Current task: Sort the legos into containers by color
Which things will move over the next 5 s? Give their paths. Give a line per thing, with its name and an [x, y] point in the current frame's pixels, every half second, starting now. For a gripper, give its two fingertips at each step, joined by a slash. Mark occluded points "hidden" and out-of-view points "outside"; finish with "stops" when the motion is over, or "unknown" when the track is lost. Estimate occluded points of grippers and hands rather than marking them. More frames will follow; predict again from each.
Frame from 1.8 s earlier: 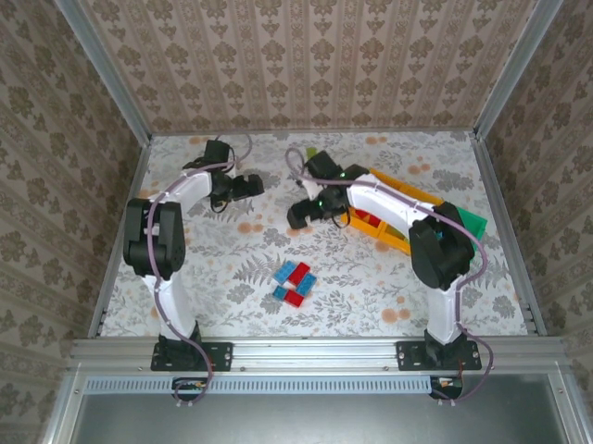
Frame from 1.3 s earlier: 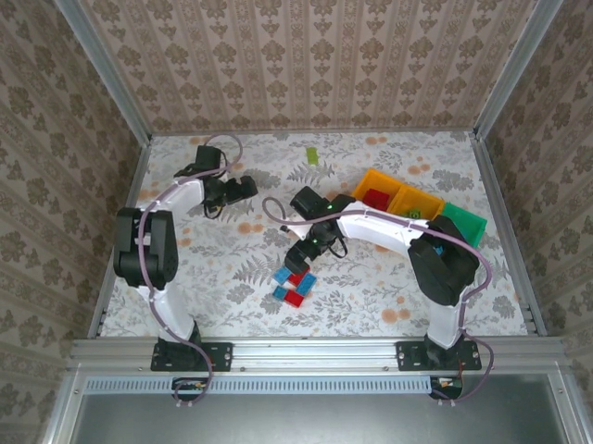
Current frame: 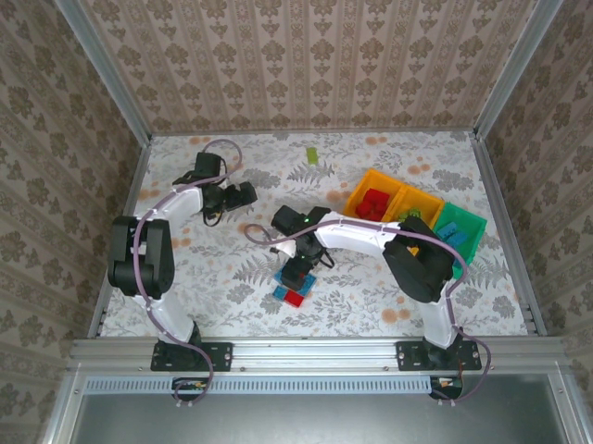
long red lego brick: [298, 273] hidden hidden [363, 211] stops
robot's left gripper: [224, 210]/[251, 199] [224, 214]/[251, 203] [227, 214]/[254, 205] [237, 209]/[266, 205] [257, 224]/[286, 228] [267, 253]/[294, 261] [269, 261]/[296, 268] [273, 267]/[293, 273] [276, 266]/[285, 268] [295, 239]/[304, 241] [334, 205]/[342, 208]
robot's right gripper: [294, 283]/[309, 259] [296, 287]/[310, 264] [300, 273]/[312, 259] [330, 224]/[348, 216] [356, 197]/[375, 193] [356, 194]/[385, 188] [407, 180]/[440, 187] [459, 213]/[483, 229] [466, 236]/[482, 251] [459, 235]/[465, 239] [470, 227]/[491, 245]

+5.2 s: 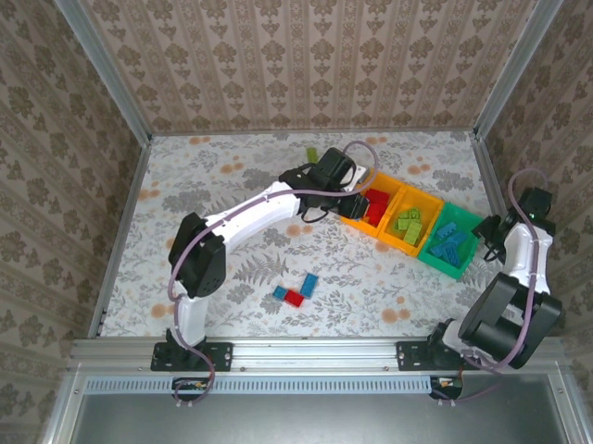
long red lego brick: [367, 209] [367, 209] [344, 205] [330, 203] hidden hidden [333, 201] [329, 200] stops
light blue lego brick: hidden hidden hidden [375, 208] [388, 214] [401, 220] [410, 222] stops
long blue lego brick: [309, 285] [309, 285] [309, 285] [309, 285] [309, 285] [309, 285] [309, 285] [309, 285] [309, 286] [315, 282] [323, 274]
orange bin for red bricks: [372, 202] [372, 202] [347, 203] [332, 204] [331, 206] [329, 207] [335, 202] [331, 203] stops
orange bin for green bricks: [410, 220] [410, 220] [387, 217] [373, 216] stops
green bin for blue bricks: [452, 240] [452, 240] [428, 233] [414, 229] stops
robot's left gripper: [354, 206]/[362, 209] [357, 208]/[364, 211] [359, 205]/[367, 208] [380, 193]/[387, 197] [388, 210]/[399, 214] [356, 212]/[381, 221] [306, 256]/[331, 269] [304, 266]/[328, 278] [306, 280]/[326, 289] [305, 286]/[315, 291] [351, 244]/[359, 248]
robot's right gripper: [480, 234]/[497, 251] [461, 240]/[473, 251] [440, 233]/[444, 235] [420, 232]/[424, 233] [409, 232]/[414, 233] [415, 230]/[419, 231] [430, 229]/[434, 231] [421, 223]/[435, 231] [425, 211]/[448, 224] [430, 208]/[454, 222] [434, 207]/[457, 222]

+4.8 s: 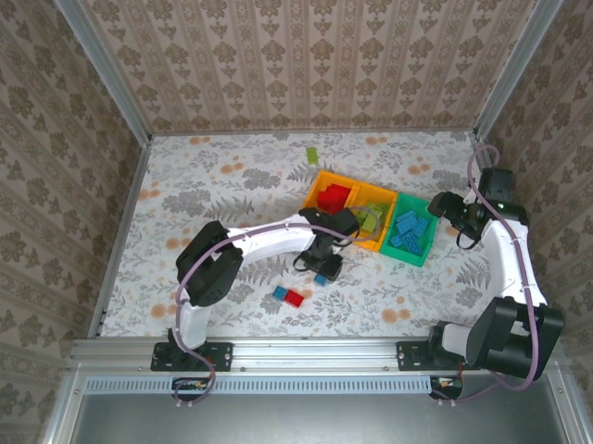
long blue lego brick: [323, 274] hidden hidden [409, 242] [409, 241] [409, 240] [409, 240] hidden hidden hidden [409, 240]
short red lego brick: [294, 298] [294, 298] [294, 298] [294, 298] [294, 298] [294, 298] [297, 289] [304, 265] [311, 244] [315, 231] [318, 218]
robot's left gripper: [321, 272]/[329, 277] [384, 228]/[392, 232] [405, 228]/[416, 232] [380, 219]/[407, 230] [259, 213]/[292, 212] [217, 254]/[249, 243] [205, 270]/[236, 255] [202, 275]/[233, 259] [213, 274]/[245, 262] [256, 277]/[288, 286] [270, 289]/[293, 299]
robot's right gripper: [435, 208]/[458, 223] [432, 210]/[454, 225] [433, 214]/[454, 231] [415, 209]/[438, 220] [331, 270]/[349, 255] [306, 313]/[319, 290] [293, 316]/[303, 295] [296, 307]/[300, 298] [316, 241]/[323, 236] [323, 206]/[331, 204] [322, 200]/[344, 197]

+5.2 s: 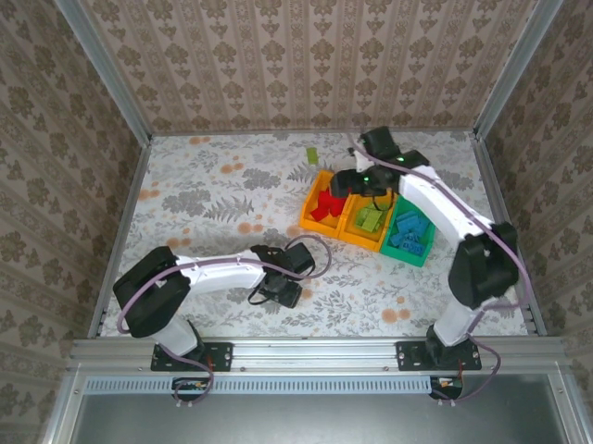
long red lego brick: [327, 200] [327, 200] hidden [327, 200] [327, 200] [327, 200] [336, 192] [342, 187] stops
short red lego brick: [320, 213] [320, 213] hidden hidden hidden [320, 213] [327, 203] [333, 197] stops
orange bin for red bricks: [329, 203] [329, 203] [329, 203] [329, 203] [329, 203] [329, 203] [338, 195] [344, 189] stops
orange bin for green bricks: [369, 216] [369, 216] [369, 216] [369, 216] [369, 216] [369, 216] [375, 211] [379, 208] stops
robot's left gripper: [275, 292]/[290, 299] [316, 265]/[325, 269] [384, 226]/[392, 230] [411, 222]/[421, 225] [392, 213]/[417, 221] [301, 146]/[330, 148] [282, 170]/[309, 168] [274, 164]/[299, 159] [261, 170]/[286, 163] [246, 176]/[268, 167] [249, 172]/[269, 163]
robot's right gripper: [336, 190]/[361, 189] [405, 207]/[430, 217] [433, 214]/[456, 230] [435, 219]/[458, 236] [435, 224]/[451, 237] [427, 222]/[442, 235] [430, 234]/[434, 237] [430, 228]/[448, 241] [357, 158]/[387, 166] [294, 146]/[317, 154] [295, 148]/[316, 160]

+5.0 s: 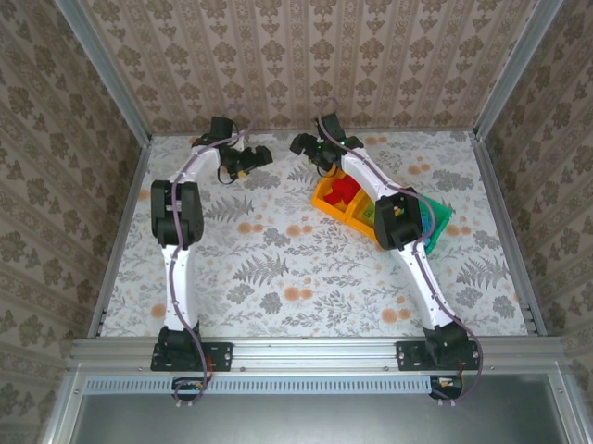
lime green lego brick: [312, 155] [312, 155] [312, 155] [311, 155] [308, 156] [304, 158] [300, 160] [289, 177] [278, 195] hidden hidden
robot's left gripper: [248, 172]/[269, 163] [244, 176]/[265, 166] [245, 177]/[265, 167] [244, 178]/[264, 167] [244, 178]/[264, 167] [245, 178]/[265, 167] [245, 177]/[265, 166] [241, 180]/[260, 169] [230, 195]/[249, 182] [213, 188]/[233, 172] [212, 190]/[232, 174]
robot's right gripper: [295, 149]/[316, 160] [300, 152]/[320, 165] [302, 148]/[321, 162] [301, 139]/[317, 153] [298, 135]/[313, 150] [297, 136]/[311, 151] [289, 142]/[302, 155] [267, 159]/[282, 170] [255, 185]/[270, 193] [265, 199]/[286, 198] [266, 205]/[287, 194]

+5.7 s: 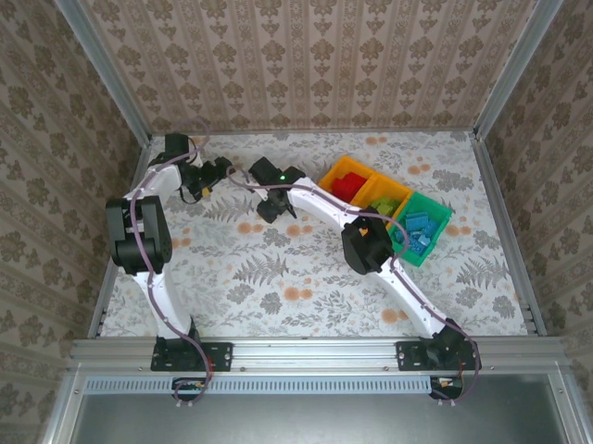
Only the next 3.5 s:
lime green lego brick: hidden hidden [301, 200] hidden hidden [374, 203] [372, 195] [372, 195]
robot's left gripper: [212, 190]/[232, 174] [212, 192]/[232, 176] [216, 193]/[237, 178] [232, 192]/[253, 179] [234, 192]/[255, 180] [224, 197]/[249, 186] [176, 214]/[208, 210] [177, 221]/[208, 219]
robot's right gripper: [270, 214]/[281, 202] [272, 211]/[279, 205] [294, 212]/[301, 209] [347, 207]/[356, 207] [364, 203]/[384, 207] [389, 202]/[423, 209] [409, 200]/[442, 206] [404, 200]/[437, 203]

